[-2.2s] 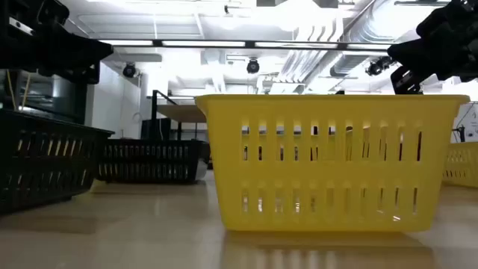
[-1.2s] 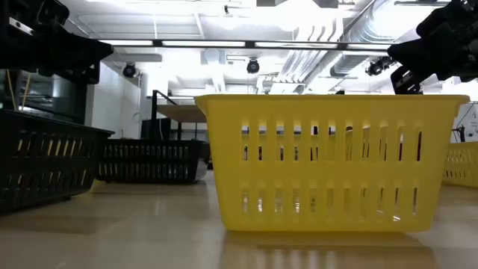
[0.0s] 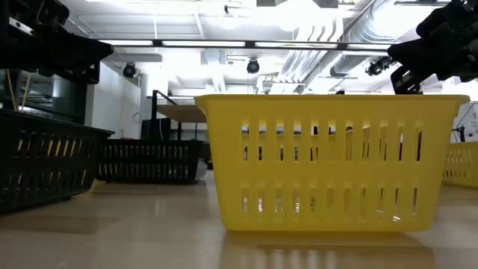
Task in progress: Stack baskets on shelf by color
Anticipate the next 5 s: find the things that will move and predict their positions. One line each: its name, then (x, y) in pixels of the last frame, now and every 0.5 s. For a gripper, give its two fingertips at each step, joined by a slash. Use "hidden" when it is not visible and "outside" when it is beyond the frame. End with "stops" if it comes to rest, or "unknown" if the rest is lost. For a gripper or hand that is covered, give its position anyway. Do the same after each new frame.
robot's left gripper: (112, 50)/(112, 50) (112, 50)/(112, 50) (112, 50)/(112, 50) (114, 38)/(114, 38) (126, 36)/(126, 31) (127, 60)/(125, 47) (120, 108)/(103, 107) (123, 125)/(111, 131) (120, 140)/(109, 147) (115, 144)/(100, 150) (113, 147)/(99, 151)

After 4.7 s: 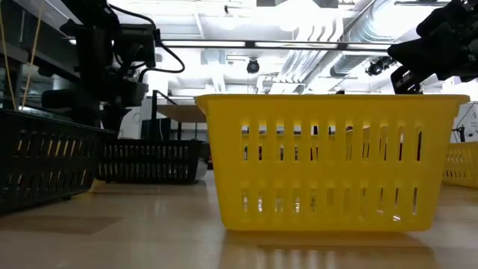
yellow plastic basket: (61, 164) (61, 164) (61, 164) (61, 164) (61, 164) (61, 164) (107, 139) (134, 87) (178, 73) (199, 72) (190, 86)
black plastic basket: (150, 161) (150, 161) (150, 161) (150, 161) (150, 161) (150, 161) (155, 161) (170, 161) stops
robot's left gripper: (113, 147)/(99, 151) (112, 148)/(98, 151) (112, 148)/(98, 151) (112, 149)/(96, 152) (109, 149)/(100, 151) (105, 150)/(105, 150) (130, 112)/(130, 112) (160, 67)/(160, 67) (204, 48)/(204, 48) (201, 49)/(201, 49) (200, 74)/(200, 74)

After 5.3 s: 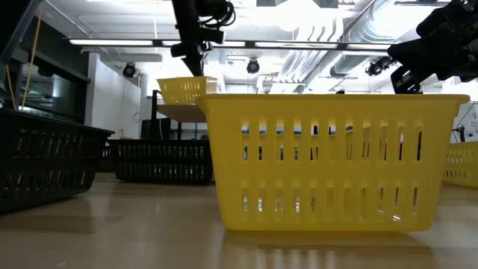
robot's left gripper: (200, 81)/(200, 82) (204, 83)/(203, 85) (202, 80)/(202, 80) (195, 100)/(195, 100) (203, 98)/(203, 98) (205, 68)/(205, 68) outside (182, 17)/(182, 17) (168, 37)/(168, 37) (155, 49)/(155, 49) (154, 48)/(154, 48)
robot's right gripper: (391, 52)/(391, 52) (391, 52)/(391, 52) (391, 52)/(391, 52) (391, 52)/(391, 52) (391, 52)/(391, 52) (391, 52)/(391, 52) (391, 52)/(391, 52) (391, 52)/(391, 52) (385, 55)/(385, 55) (378, 18)/(378, 18) (342, 21)/(339, 28)

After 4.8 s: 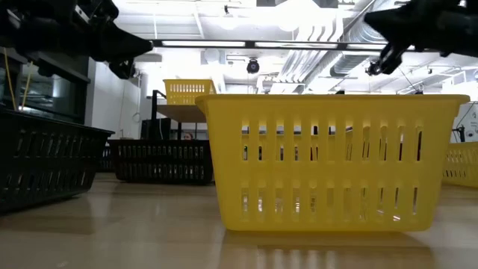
yellow plastic basket: (330, 161) (330, 161) (330, 161) (330, 161) (320, 147) (270, 74) (232, 46) (204, 48) (195, 59) (199, 66) (198, 79)
robot's right gripper: (363, 19)/(363, 20) (319, 31)/(309, 52) (295, 80)/(282, 99) (302, 135)/(289, 144) (297, 143)/(295, 144) (277, 39)/(277, 40) (254, 13)/(254, 13) (222, 20)/(222, 20) (211, 47)/(211, 47) (216, 52)/(216, 52) (215, 51)/(215, 52)

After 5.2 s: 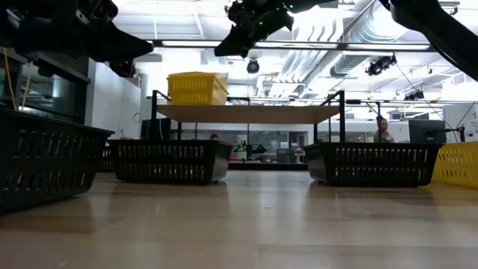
yellow plastic basket: (196, 92) (196, 92) (196, 92) (204, 90) (209, 89) (207, 92) (206, 92) (200, 92) stops
yellow plastic basket: (197, 88) (197, 89) (197, 89) (205, 87) (210, 86) (207, 89) (206, 89) (200, 89) stops
robot's left gripper: (153, 47)/(153, 47) (153, 47)/(153, 47) (153, 48)/(153, 48) (152, 50)/(152, 50) (151, 55)/(151, 55) stops
robot's right gripper: (215, 50)/(215, 53) (220, 48)/(221, 53) (202, 67)/(203, 67) (209, 76)/(209, 76) (230, 91)/(230, 91) (251, 74)/(251, 74) (247, 99)/(247, 99) (232, 91)/(232, 91) (229, 92)/(229, 92) (275, 64)/(275, 64) (328, 39)/(328, 39)

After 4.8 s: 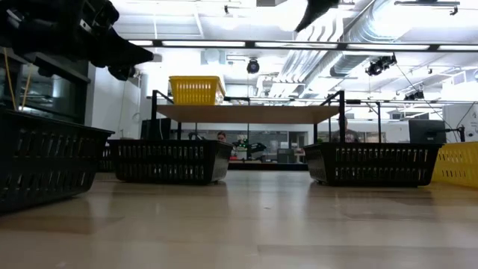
robot's right gripper: (298, 32)/(298, 32) (358, 44)/(358, 44) (361, 41)/(361, 41) (358, 39)/(358, 39) (360, 57)/(360, 58) (406, 110)/(403, 110) (432, 138)/(429, 136) (430, 139)/(432, 137) (434, 151)/(432, 147) (441, 161)/(436, 157) (445, 157)/(445, 156)

